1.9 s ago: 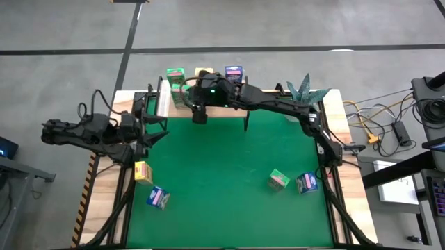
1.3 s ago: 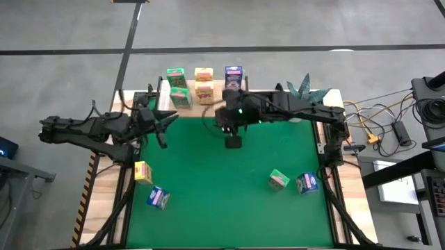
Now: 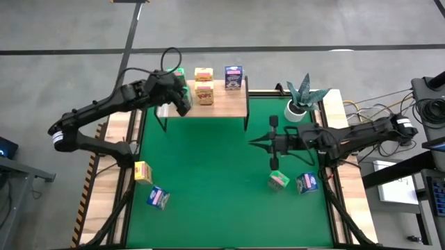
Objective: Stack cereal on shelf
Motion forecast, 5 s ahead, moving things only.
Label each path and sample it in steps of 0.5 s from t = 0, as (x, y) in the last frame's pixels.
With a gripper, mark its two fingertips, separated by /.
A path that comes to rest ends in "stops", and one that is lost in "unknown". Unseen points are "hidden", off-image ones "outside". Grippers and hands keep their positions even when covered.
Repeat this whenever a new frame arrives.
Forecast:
robot's left gripper: (187, 90)/(187, 90) (186, 90)/(186, 90) (180, 87)/(180, 87) (172, 90)/(172, 90) (172, 91)/(172, 91) (168, 85)/(168, 85) (172, 87)/(172, 87) (172, 87)/(172, 87) (171, 86)/(171, 86) (184, 109)/(184, 109) (190, 139)/(190, 139)
robot's right gripper: (248, 142)/(248, 142) (253, 142)/(253, 142) (253, 142)/(253, 142) (253, 142)/(253, 142) (253, 142)/(253, 142) (253, 142)/(253, 141) (253, 142)/(253, 141) (253, 142)/(253, 142) (253, 142)/(253, 142) (253, 143)/(253, 143) (254, 157)/(254, 157)

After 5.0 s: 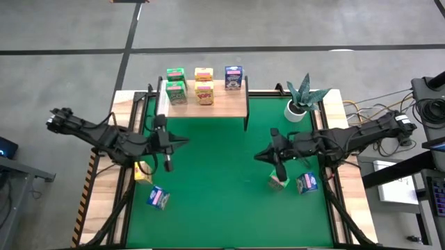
green cereal box: (279, 181) (279, 181) (279, 181) (279, 180) (278, 180) (278, 181) (277, 182) (275, 183) (262, 176) (236, 150) (214, 130)
robot's left gripper: (190, 139)/(190, 139) (180, 131)/(180, 131) (179, 131)/(179, 131) (179, 131)/(179, 131) (179, 130)/(179, 130) (179, 130)/(179, 130) (179, 130)/(179, 130) (179, 130)/(179, 130) (179, 130)/(179, 130) (179, 130)/(179, 130) (176, 129)/(176, 129)
robot's right gripper: (254, 157)/(254, 157) (274, 165)/(274, 165) (278, 178)/(278, 178) (278, 185)/(281, 176) (279, 187)/(283, 174) (279, 186)/(284, 173) (278, 185)/(281, 176) (277, 186)/(279, 179) (264, 178)/(266, 172) (239, 152)/(241, 144) (220, 131)/(221, 123)

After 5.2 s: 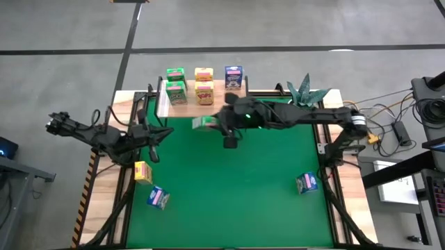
green cereal box: (206, 124) (194, 111) (193, 109) (192, 108) (192, 107) (192, 106) (193, 107) (193, 107) (191, 106) (188, 104) (184, 102)
robot's right gripper: (210, 125)/(211, 117) (195, 111)/(196, 103) (195, 109)/(195, 102) (195, 108)/(196, 99) (193, 106)/(194, 96) (193, 104)/(194, 94) (200, 108)/(200, 99) (208, 113)/(208, 113) (201, 111)/(201, 111) (197, 109)/(197, 108) (194, 104)/(194, 103)

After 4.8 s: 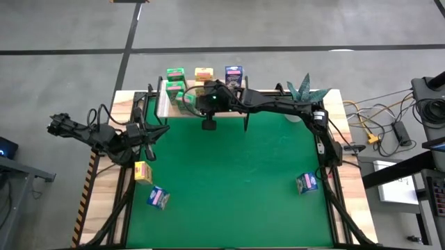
green cereal box: (186, 103) (182, 101) (179, 101) stops
robot's left gripper: (170, 127)/(170, 127) (170, 127)/(170, 127) (170, 127)/(170, 127) (171, 126)/(171, 126) (177, 112)/(177, 112) (181, 100)/(181, 100) (183, 93)/(183, 93) (184, 95)/(184, 95) (183, 96)/(183, 96) (180, 95)/(180, 95) (178, 94)/(178, 94)
robot's right gripper: (195, 106)/(195, 106) (192, 101)/(192, 101) (189, 99)/(189, 99) (201, 104)/(201, 104) (217, 125)/(217, 125) (229, 131)/(229, 131) (234, 132)/(234, 132) stops

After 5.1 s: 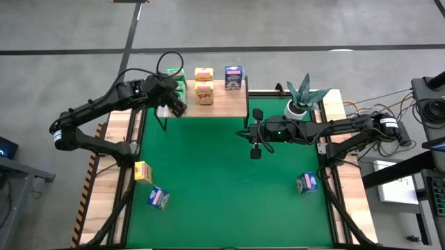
robot's left gripper: (178, 94)/(178, 94) (180, 94)/(180, 94) (181, 108)/(181, 108) (179, 102)/(179, 102) (183, 107)/(183, 107) (172, 139)/(172, 139) (152, 160)/(152, 160) (140, 166)/(147, 168) (132, 168)/(145, 171) stops

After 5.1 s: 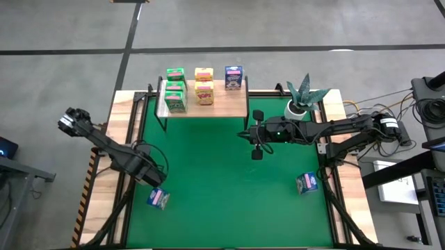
yellow cereal box: (143, 173) (143, 173) (143, 173) (143, 173) (146, 172) (164, 162) (188, 136) (203, 120) (206, 109) (205, 107) (204, 105)
robot's left gripper: (135, 168)/(146, 171) (135, 168)/(146, 171) (136, 168)/(147, 171) (137, 169)/(146, 171) (138, 169)/(145, 171) (155, 161)/(161, 165) (176, 129)/(180, 135) (199, 111)/(198, 119) (204, 102)/(203, 109) (202, 97)/(202, 103) (202, 97)/(202, 103)

